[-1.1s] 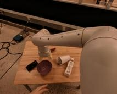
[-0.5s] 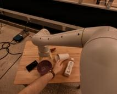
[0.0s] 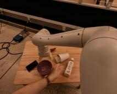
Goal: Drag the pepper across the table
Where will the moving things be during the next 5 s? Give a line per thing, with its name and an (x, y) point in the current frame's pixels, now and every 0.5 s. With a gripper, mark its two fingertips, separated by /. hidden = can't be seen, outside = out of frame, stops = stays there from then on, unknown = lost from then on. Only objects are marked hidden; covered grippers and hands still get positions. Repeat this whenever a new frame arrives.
robot's right gripper: (41, 62)/(52, 61) (41, 62)/(52, 61) (41, 62)/(52, 61) (41, 62)/(52, 61) (41, 62)/(52, 61) (41, 62)/(53, 60) (43, 59)/(52, 55) (43, 55)/(51, 50) (44, 54)/(50, 49) (44, 54)/(49, 48) (44, 54)/(49, 48)

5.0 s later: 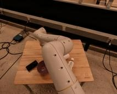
robot's right gripper: (44, 54)/(49, 48) (44, 54)/(49, 48) (44, 55)/(49, 49) (45, 53)/(47, 50) (46, 52)/(46, 51) (45, 51)/(45, 51) (41, 51)/(42, 51) (37, 52)/(37, 51) (33, 53)/(33, 52) (30, 54)/(30, 53) (27, 55)/(27, 54)

